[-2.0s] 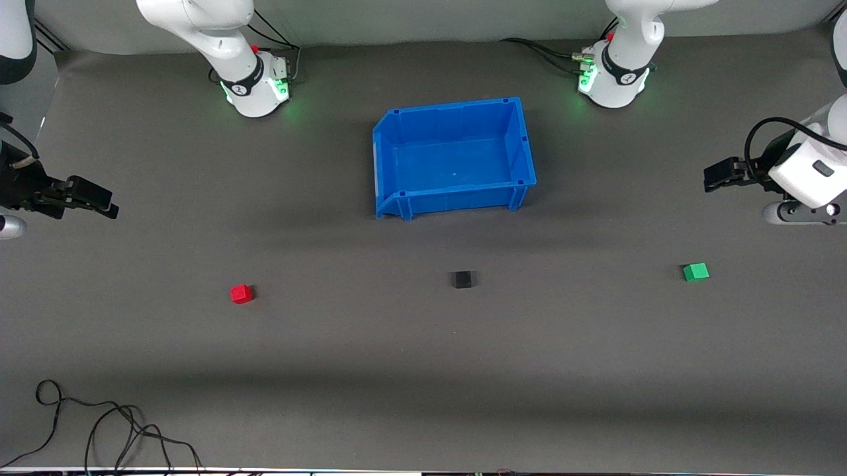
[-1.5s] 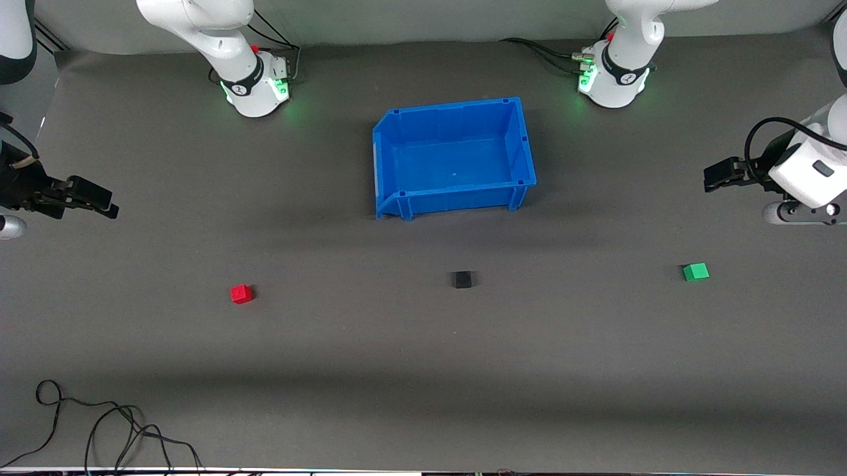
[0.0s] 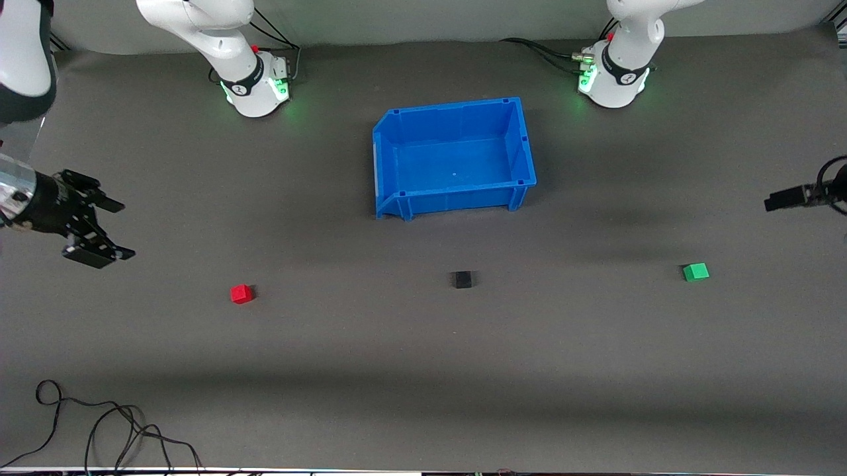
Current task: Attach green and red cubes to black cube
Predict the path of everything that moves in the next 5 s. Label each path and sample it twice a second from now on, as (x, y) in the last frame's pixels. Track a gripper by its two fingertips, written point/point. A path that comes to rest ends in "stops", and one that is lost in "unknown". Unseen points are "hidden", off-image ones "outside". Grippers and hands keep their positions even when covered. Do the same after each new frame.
red cube: (242, 294) (242, 294) (242, 294) (242, 294) (243, 294) (246, 300) (249, 305) (269, 306) (295, 306) (366, 295) (416, 284)
green cube: (696, 271) (696, 271) (696, 271) (695, 271) (693, 271) (692, 272) (691, 272) (664, 273) (626, 275) (572, 279) (516, 283)
robot's left gripper: (767, 207)/(817, 201) (733, 252)/(775, 247) (710, 274)/(749, 270) (692, 282)/(728, 278) (680, 280)/(713, 277) (679, 277)/(709, 274) (685, 276)/(701, 274) (672, 278)/(685, 272) (621, 282)/(629, 270) (567, 289)/(571, 274) (511, 293)/(512, 278)
robot's right gripper: (122, 211)/(132, 255) (175, 236)/(178, 277) (212, 261)/(214, 297) (230, 281)/(232, 314) (237, 281)/(240, 313) (241, 293)/(242, 307) (243, 299)/(244, 313) (276, 302)/(277, 317) (293, 300)/(293, 315) (376, 288)/(374, 303) (416, 281)/(413, 296)

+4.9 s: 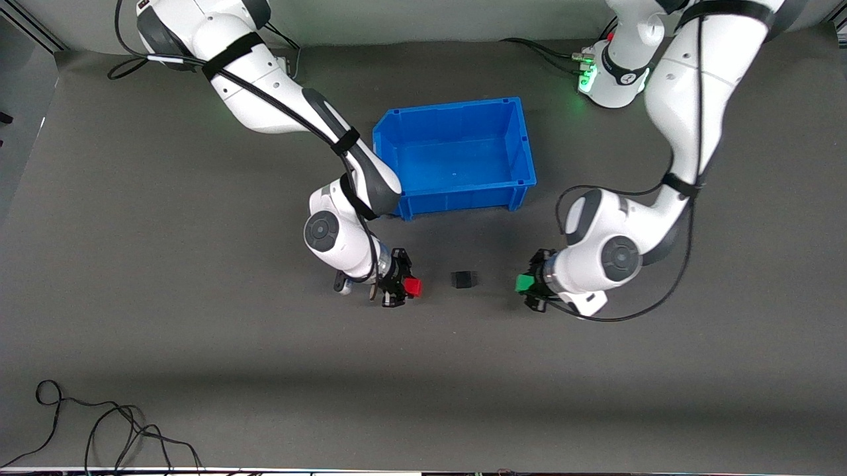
red cube: (412, 286) (427, 280) (435, 278) (442, 277) (447, 277) stops
green cube: (525, 283) (492, 283) (485, 282) (478, 280) stops
robot's left gripper: (523, 293)/(525, 278) (491, 293)/(491, 278) (477, 290)/(477, 276) (475, 290)/(475, 276) (475, 290)/(475, 276) (475, 290)/(475, 276) (479, 297)/(479, 272) (499, 306)/(501, 271) (567, 285)/(582, 247) (656, 226)/(694, 197) (699, 200)/(752, 190)
robot's right gripper: (412, 282)/(409, 296) (428, 276)/(426, 290) (438, 271)/(436, 285) (440, 272)/(439, 285) (447, 273)/(446, 287) (446, 271)/(445, 296) (432, 278)/(430, 313) (368, 260)/(374, 300) (252, 233)/(274, 271) (148, 208)/(184, 234) (76, 202)/(124, 209)

